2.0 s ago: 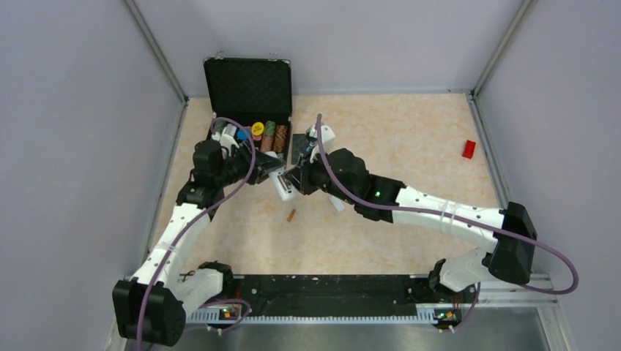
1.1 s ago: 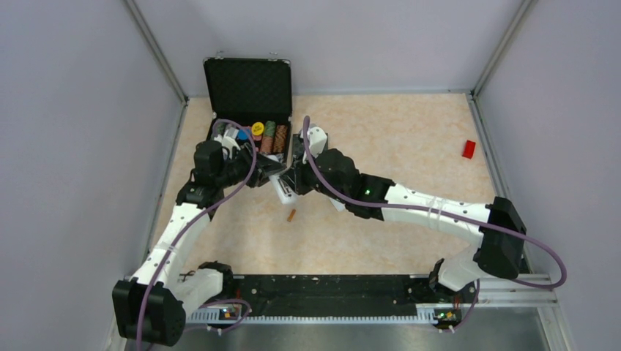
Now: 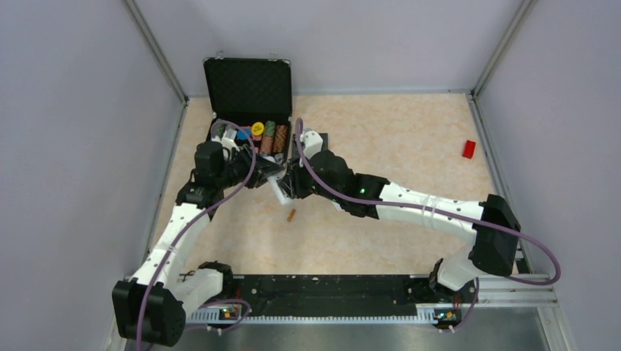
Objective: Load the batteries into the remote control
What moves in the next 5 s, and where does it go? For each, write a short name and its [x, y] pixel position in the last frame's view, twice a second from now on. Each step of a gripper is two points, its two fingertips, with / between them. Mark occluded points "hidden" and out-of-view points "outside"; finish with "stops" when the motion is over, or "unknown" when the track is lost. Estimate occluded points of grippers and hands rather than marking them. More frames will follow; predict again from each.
white remote control: [278, 180] [277, 175] [277, 170] [277, 169] [276, 169] [276, 171] [276, 173] [276, 174] [278, 173] [281, 170] [276, 166]
robot's left gripper: [280, 171]/[283, 167] [280, 170]/[282, 166] [279, 158]/[281, 155] [278, 157]/[280, 154] [278, 157]/[280, 154] [279, 158]/[281, 156] [279, 160]/[281, 159] [279, 160]/[282, 159] [283, 160]/[285, 157] [284, 157]/[285, 154] [278, 154]/[280, 150]
robot's right gripper: [279, 183]/[286, 180] [275, 185]/[292, 178] [288, 168]/[306, 179] [284, 165]/[295, 187] [276, 168]/[285, 192] [278, 169]/[284, 192] [276, 171]/[281, 193] [277, 176]/[280, 193] [278, 173]/[281, 189] [280, 168]/[283, 188] [285, 162]/[290, 182]

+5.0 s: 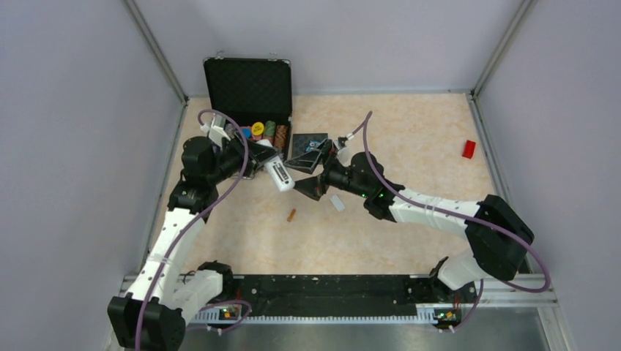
white remote control: [276, 166] [242, 171] [228, 178] [226, 182] [231, 186] [266, 187] [286, 184] [289, 181] [286, 177] [277, 173] [273, 171]
orange battery: [291, 215] [291, 215] [291, 215] [291, 215] [301, 220] [346, 229] [366, 228] [368, 227] [368, 227] [368, 227] hidden
robot's left gripper: [276, 153]/[279, 150] [237, 160]/[241, 156] [221, 169]/[226, 165] [220, 174]/[224, 170] [224, 179]/[228, 175] [269, 176]/[272, 175] [294, 172]/[296, 172] [293, 168]/[295, 168] [287, 165]/[290, 164] [278, 160]/[281, 159] [273, 158]/[276, 157]
robot's right gripper: [285, 163]/[290, 183] [289, 175]/[305, 183] [288, 211]/[303, 212] [292, 210]/[298, 211] [299, 211]/[300, 211] [356, 225]/[357, 225] [377, 226]/[378, 226] [374, 206]/[385, 222] [357, 209]/[374, 199] [365, 227]/[372, 209] [366, 231]/[369, 218]

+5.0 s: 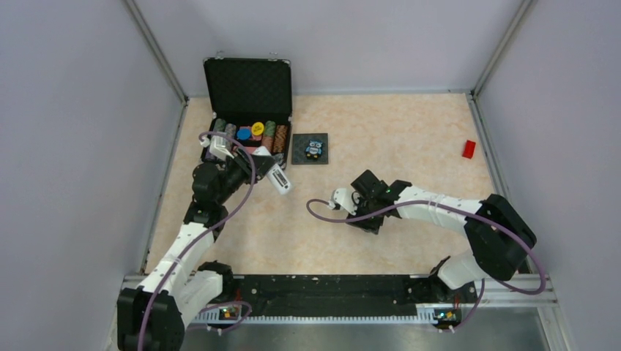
white remote control: [273, 171] [273, 170] [278, 171] [308, 177] [331, 183] [339, 186] stops
robot's left gripper: [273, 158]/[276, 157] [272, 157]/[275, 156] [275, 159]/[277, 157] [309, 170]/[311, 168] [340, 172]/[341, 169] [348, 175]/[348, 172] stops
robot's right gripper: [366, 230]/[368, 218] [365, 226]/[367, 218] [363, 218]/[363, 218] [337, 187]/[337, 187] [341, 188]/[342, 188] [343, 192]/[343, 192] [342, 193]/[343, 193] [341, 193]/[344, 193] [341, 192]/[346, 192] [347, 200]/[349, 199] [343, 201]/[344, 201]

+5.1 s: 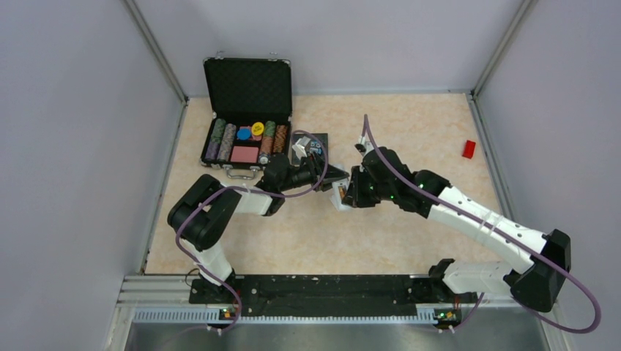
white remote control: [341, 187] [341, 187] [334, 188] [312, 190] [297, 191] [294, 193] [292, 194] [288, 192] [285, 191] [281, 189] [280, 187]
orange battery: [343, 193] [351, 230] [355, 248] hidden hidden [357, 240] [368, 223] [370, 224] [373, 226] hidden hidden
robot's left gripper: [348, 178]/[349, 174] [349, 177]/[350, 174] [343, 178]/[345, 175] [311, 179]/[314, 176] [298, 185]/[301, 181] [296, 184]/[299, 181] [295, 188]/[298, 184] [296, 188]/[299, 185] [286, 181]/[289, 178] [281, 180]/[283, 176] [279, 177]/[281, 174]
robot's right gripper: [343, 201]/[343, 201] [338, 197]/[338, 197] [343, 198]/[346, 198] [352, 241]/[358, 239] [352, 246]/[357, 244] [359, 231]/[359, 231] [376, 221]/[376, 222] [378, 208]/[386, 221] [356, 207]/[370, 197] [369, 229]/[373, 212] [375, 231]/[376, 218]

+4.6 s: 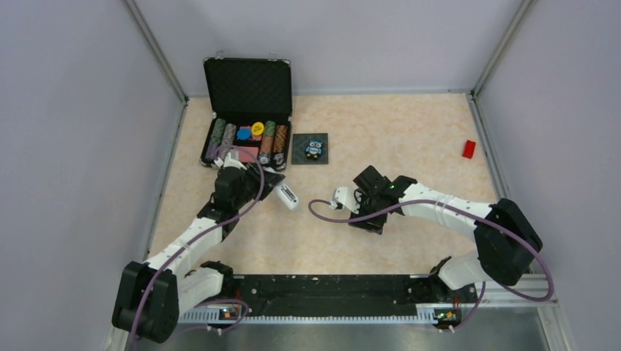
white remote control: [280, 189] [279, 186] [280, 186] [303, 184] [327, 181] [347, 180] [348, 182] [350, 184] [350, 183] stops
robot's left gripper: [280, 179]/[283, 176] [279, 177]/[281, 174] [280, 177]/[283, 174] [308, 174]/[310, 171] [346, 163]/[347, 160] [357, 172]/[358, 169] [358, 177]/[360, 174] [358, 178]/[359, 175] [358, 178]/[359, 175] [359, 174]/[360, 171] [360, 170]/[360, 166]
robot's right gripper: [369, 230]/[372, 213] [375, 230]/[376, 219] [372, 224]/[372, 224] [355, 208]/[355, 208] [357, 194]/[357, 194] [353, 189]/[354, 189] [351, 191]/[351, 191] [350, 196]/[351, 197] [347, 195]/[354, 196] [351, 192]/[370, 195] [346, 191]/[361, 195]

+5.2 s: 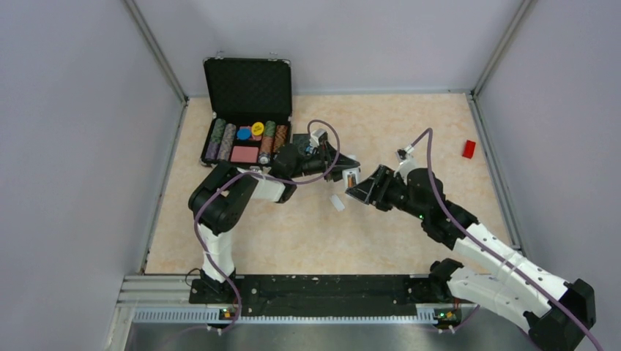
white remote control: [351, 177] [351, 178] [351, 179] [350, 181] [345, 187] [341, 190] [339, 190] [338, 189] [338, 188] [332, 188] [322, 187]
orange battery: [352, 180] [352, 181] [351, 182] [350, 185] [347, 193] [344, 198] [343, 199] [342, 198] [342, 197] [336, 196] [327, 195]
robot's left gripper: [360, 168]/[360, 164] [358, 169]/[358, 165] [358, 170]/[358, 166] [358, 172]/[359, 168] [353, 180]/[355, 177] [350, 183]/[353, 180] [347, 184]/[350, 182] [347, 183]/[350, 180] [346, 182]/[349, 179] [340, 183]/[344, 181] [314, 185]/[320, 184]
robot's right gripper: [348, 189]/[358, 193] [349, 186]/[356, 191] [349, 187]/[355, 191] [348, 185]/[357, 192] [350, 180]/[362, 186] [341, 186]/[349, 188] [341, 193]/[346, 193] [340, 192]/[344, 192] [341, 190]/[341, 190] [340, 193]/[348, 194] [343, 211]/[351, 212]

